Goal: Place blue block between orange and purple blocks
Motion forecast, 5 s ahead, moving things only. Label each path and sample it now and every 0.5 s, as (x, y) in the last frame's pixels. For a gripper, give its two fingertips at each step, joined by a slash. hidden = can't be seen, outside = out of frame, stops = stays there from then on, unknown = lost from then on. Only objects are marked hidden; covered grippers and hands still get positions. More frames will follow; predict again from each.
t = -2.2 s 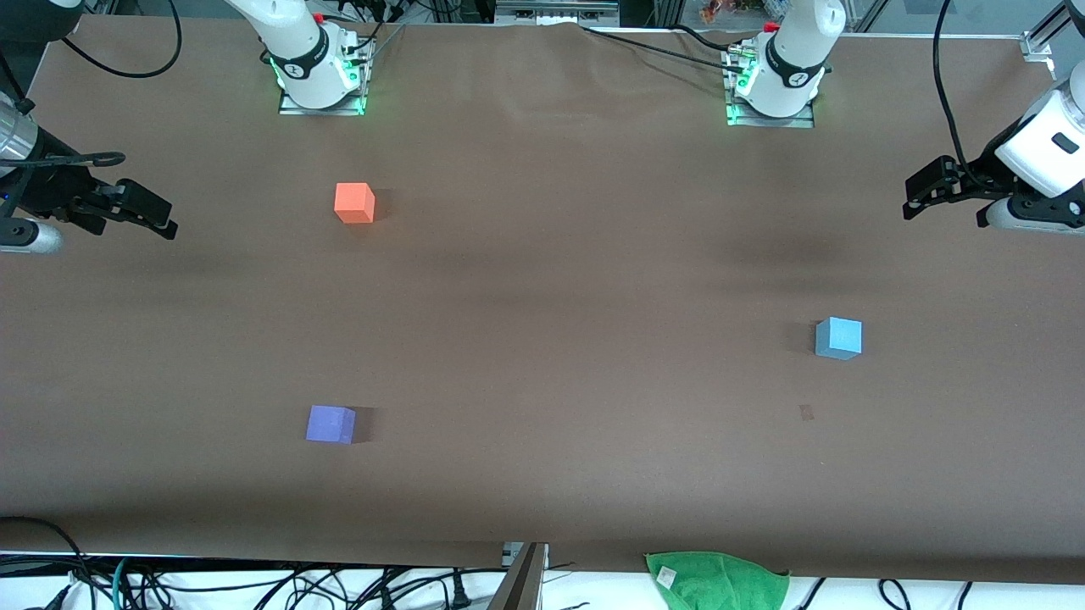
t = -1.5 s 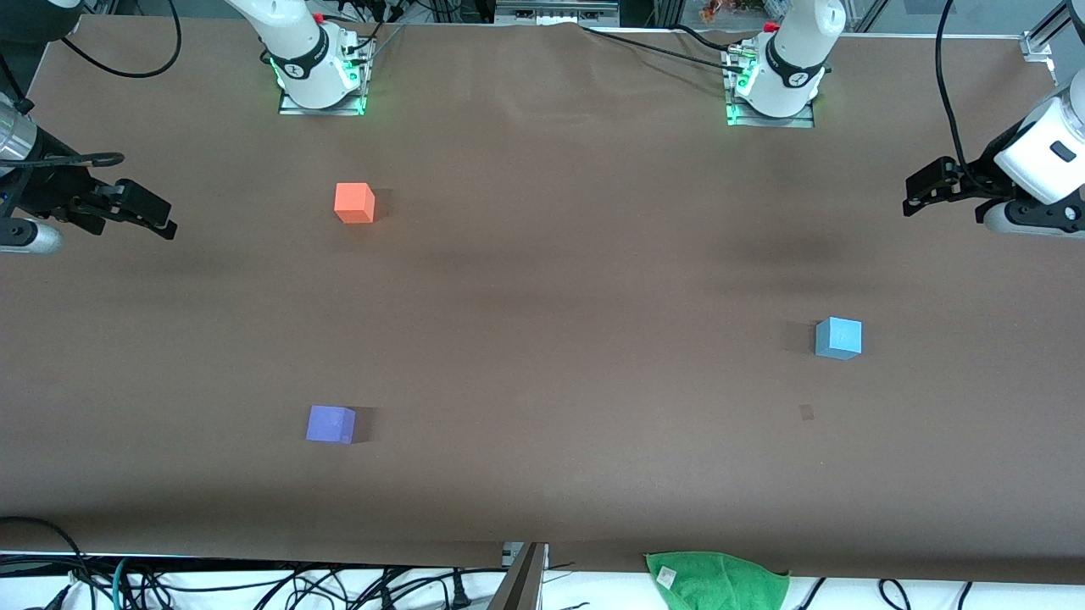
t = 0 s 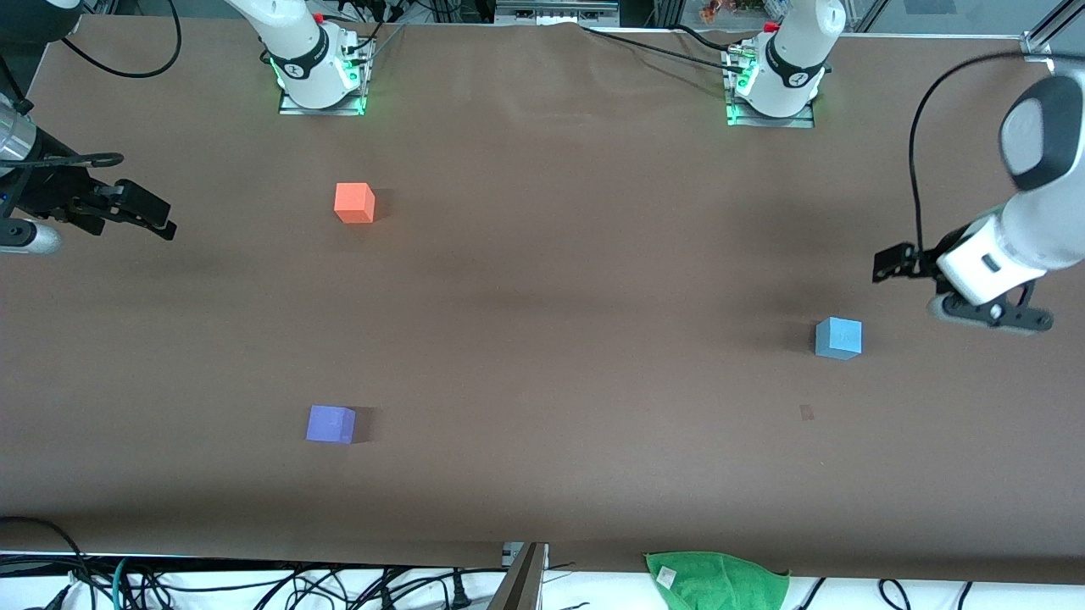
blue block: (838, 337) (838, 337) (838, 337) (838, 337) (830, 336) hidden hidden hidden (556, 315) stops
robot's left gripper: (875, 278)/(932, 289) (847, 337)/(898, 352) (837, 334)/(885, 348) (823, 332)/(868, 346) (829, 341)/(857, 350) (733, 324)/(764, 329) (562, 300)/(589, 305) (543, 302)/(588, 311) (641, 298)/(697, 301) (805, 276)/(871, 277) (890, 255)/(955, 256)
robot's right gripper: (105, 229)/(169, 233) (108, 232)/(172, 236) (113, 233)/(176, 237) (118, 237)/(181, 241) (119, 240)/(181, 244) (121, 241)/(182, 246) (147, 262)/(204, 268) (150, 269)/(205, 276) (216, 283)/(272, 288) (393, 314)/(442, 327) (504, 332)/(540, 358)

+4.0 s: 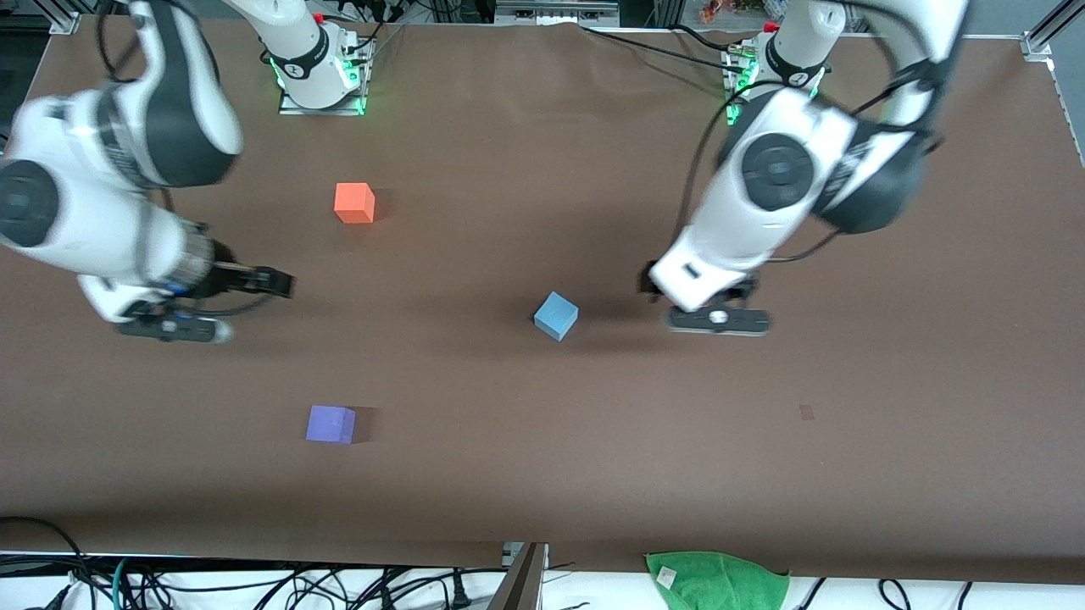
blue block: (556, 315) (556, 315) (556, 315) (556, 315) (547, 317) (512, 322) (477, 328) (442, 330) (409, 319) (375, 307) (348, 298)
robot's left gripper: (655, 295)/(713, 298) (819, 277)/(885, 277) (887, 253)/(952, 254) (880, 252)/(944, 253) stops
robot's right gripper: (230, 285)/(285, 291) (407, 316)/(454, 331) (508, 331)/(543, 358) (535, 313)/(568, 341) (546, 301)/(578, 328) (538, 308)/(568, 333) (515, 324)/(538, 338) (406, 333)/(435, 339) (327, 311)/(354, 311) (326, 304)/(353, 303) (332, 304)/(364, 303)

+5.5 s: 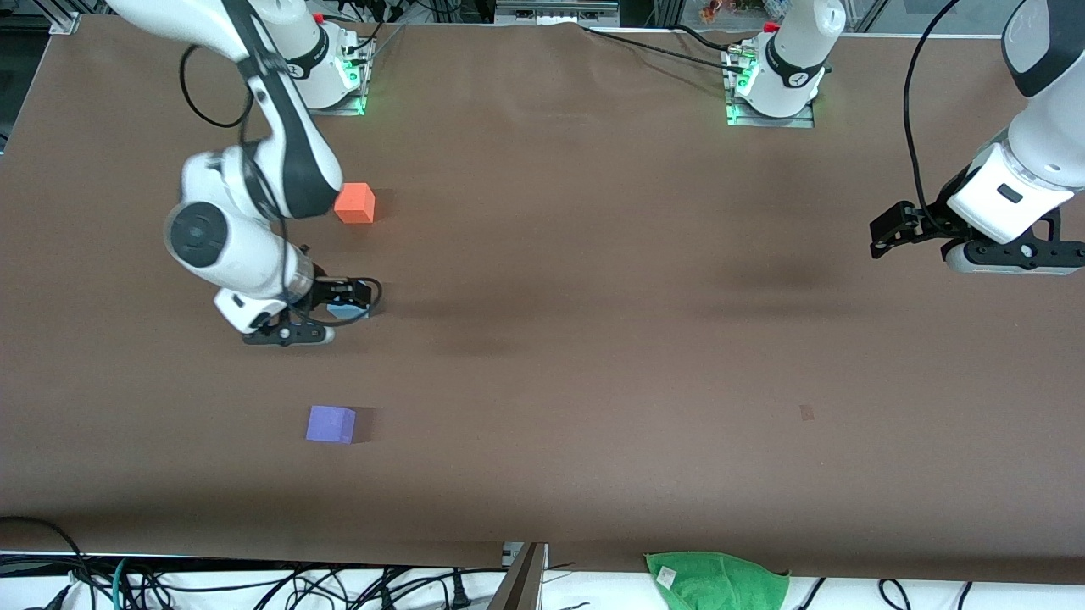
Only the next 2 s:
robot's right gripper: (313, 305)/(361, 303) (235, 260)/(292, 259) (165, 212)/(227, 209) (148, 213)/(213, 210) (125, 212)/(195, 210)

